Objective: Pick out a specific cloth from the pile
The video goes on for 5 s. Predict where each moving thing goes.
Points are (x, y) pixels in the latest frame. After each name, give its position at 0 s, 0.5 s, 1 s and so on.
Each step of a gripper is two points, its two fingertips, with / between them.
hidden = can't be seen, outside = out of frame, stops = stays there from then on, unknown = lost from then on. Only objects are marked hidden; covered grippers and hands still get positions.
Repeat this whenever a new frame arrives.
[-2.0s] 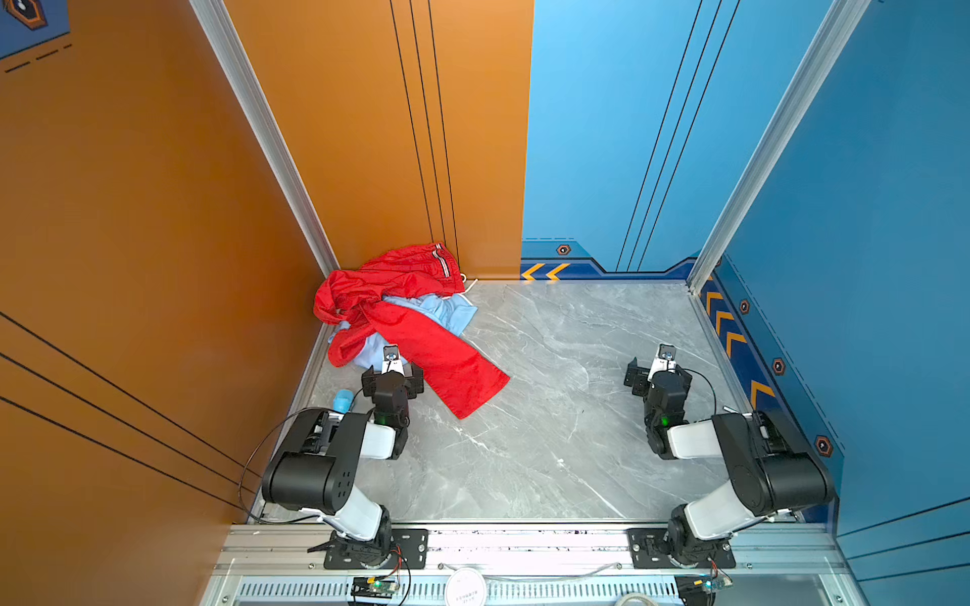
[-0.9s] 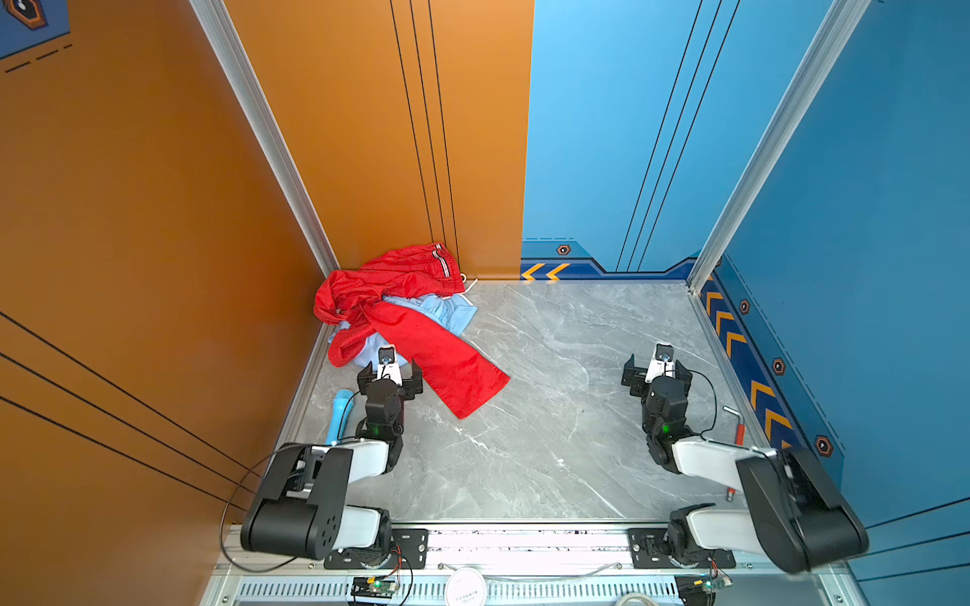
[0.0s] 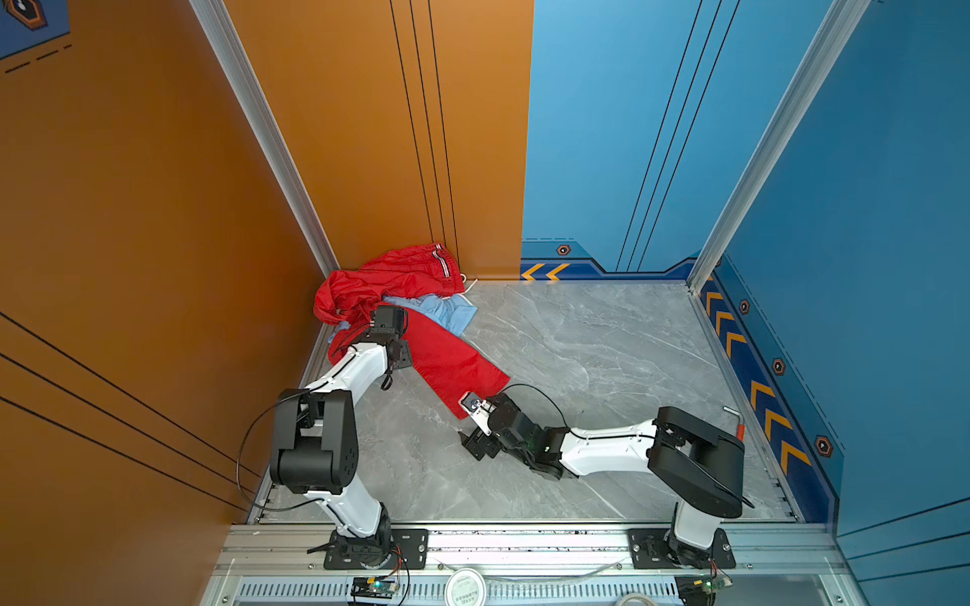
light blue shirt: (388, 329) (388, 329) (388, 329) (389, 327) (393, 323) (401, 321) (423, 306) (469, 279) (497, 376) (497, 376) (489, 373)
left gripper: (376, 342)/(406, 348) (371, 339)/(394, 358) (372, 339)/(394, 356) (375, 323)/(387, 332) (380, 297)/(386, 299) (401, 288)/(407, 290) (440, 224)/(446, 226) (518, 141)/(526, 145) (513, 296)/(538, 310) (438, 328)/(469, 346) (370, 263)/(411, 281)
right gripper: (459, 435)/(485, 411) (470, 412)/(496, 392) (471, 411)/(497, 391) (473, 406)/(501, 387) (480, 398)/(512, 381) (487, 391)/(519, 377) (499, 383)/(533, 373) (533, 369)/(568, 365) (581, 368)/(623, 365) (544, 406)/(562, 387) (551, 386)/(557, 380)

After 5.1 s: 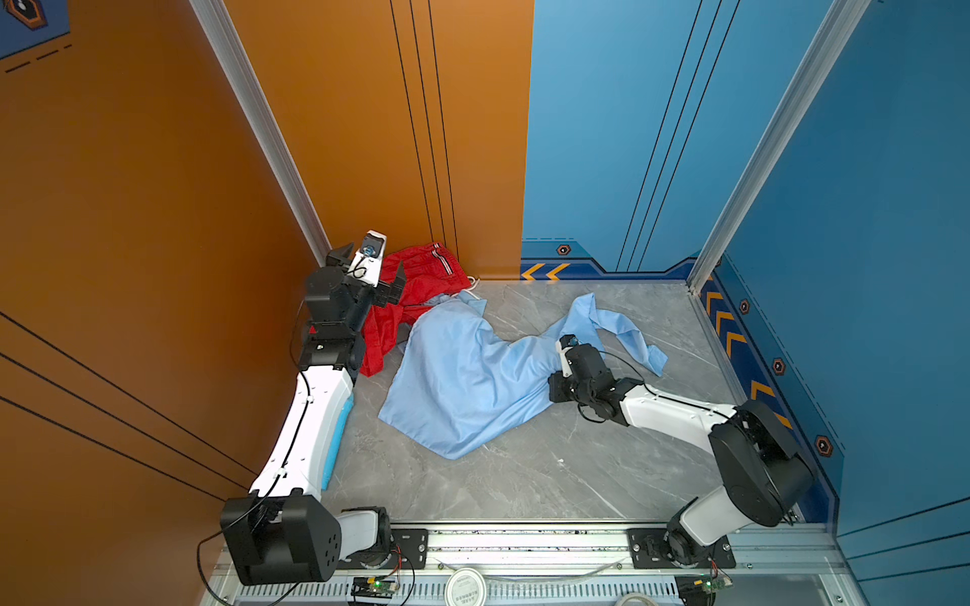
light blue shirt: (488, 373) (543, 350) (652, 306) (656, 292) (627, 328) (658, 347) (640, 344) (645, 342) (647, 342) (646, 342) (639, 339)
red trousers: (396, 314) (388, 309) (414, 316) stops
left gripper: (361, 255)/(403, 273) (297, 258)/(320, 247) (407, 280)/(441, 285) (489, 324)/(520, 354) (491, 328)/(520, 373) stops
right gripper: (552, 383)/(556, 379) (612, 300)/(617, 297) (691, 216)/(696, 209) (686, 211)/(692, 204) (686, 296)/(693, 290) (626, 308)/(635, 306) (635, 326)/(646, 317) (612, 336)/(636, 329) (587, 344)/(610, 335) (585, 353)/(601, 345) (603, 339)/(610, 336)

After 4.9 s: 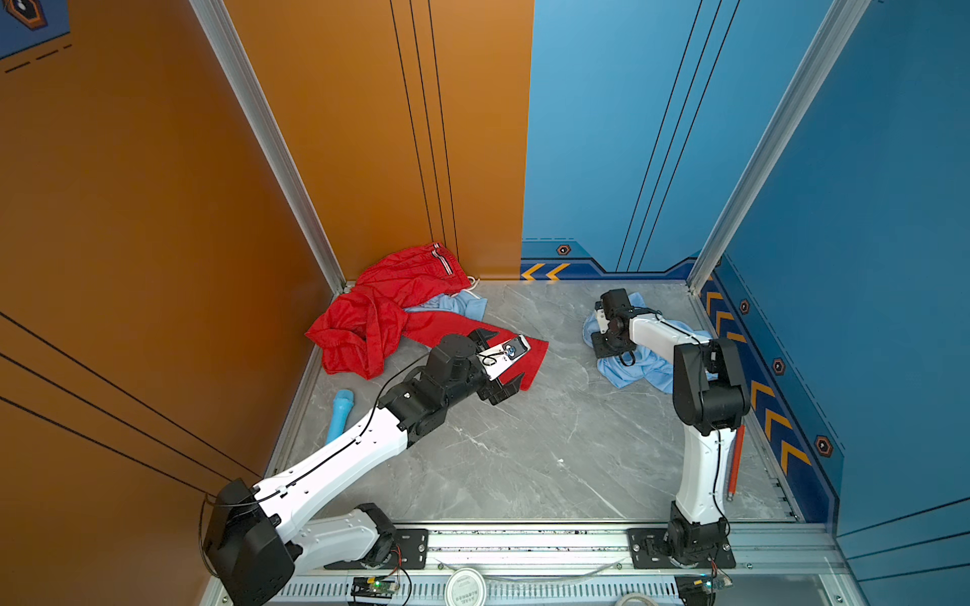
light blue shirt: (646, 342) (615, 323) (623, 335) (623, 345) (607, 344) (598, 341) (603, 339) (636, 341) (647, 341) stops
left gripper: (497, 332)/(524, 376) (496, 332)/(523, 376) (496, 332)/(523, 376) (496, 332)/(524, 376) (496, 332)/(524, 376) (496, 332)/(524, 376) (496, 332)/(524, 376) (496, 332)/(524, 376) (495, 331)/(524, 375) (493, 329)/(522, 374) (430, 342)/(478, 364)
right gripper: (600, 350)/(608, 347) (613, 297)/(617, 293) (652, 314)/(656, 309) (634, 348)/(643, 339) (588, 354)/(604, 348) (562, 357)/(580, 350) (576, 348)/(587, 343) (615, 335)/(622, 332) (624, 326)/(632, 320) (618, 316)/(626, 302) (625, 344)/(656, 341)

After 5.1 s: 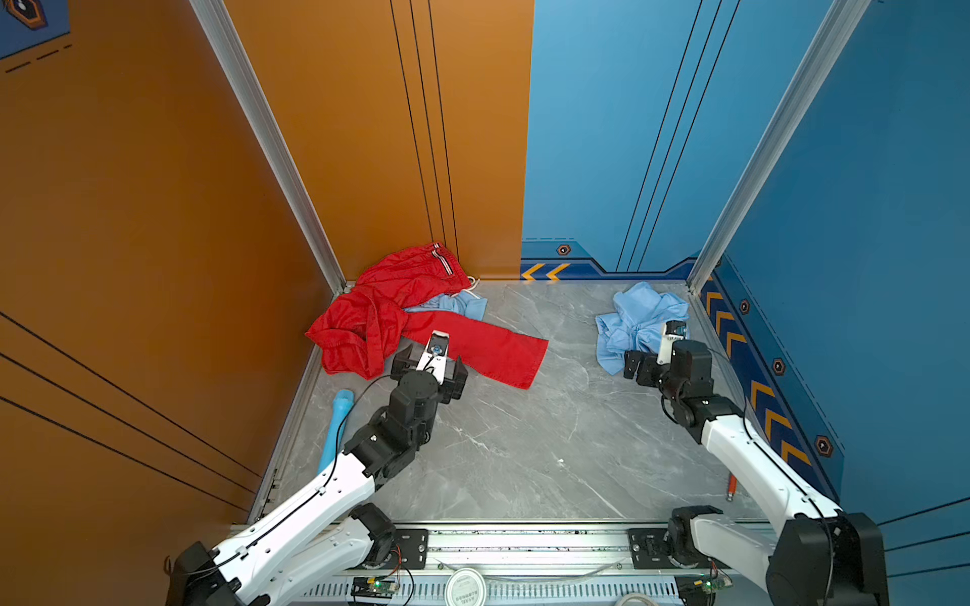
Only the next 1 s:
left gripper: (408, 347)/(462, 361) (380, 371)/(427, 373) (365, 370)/(414, 364)
right gripper: (627, 355)/(667, 358) (643, 385)/(682, 388) (637, 373)/(682, 377)

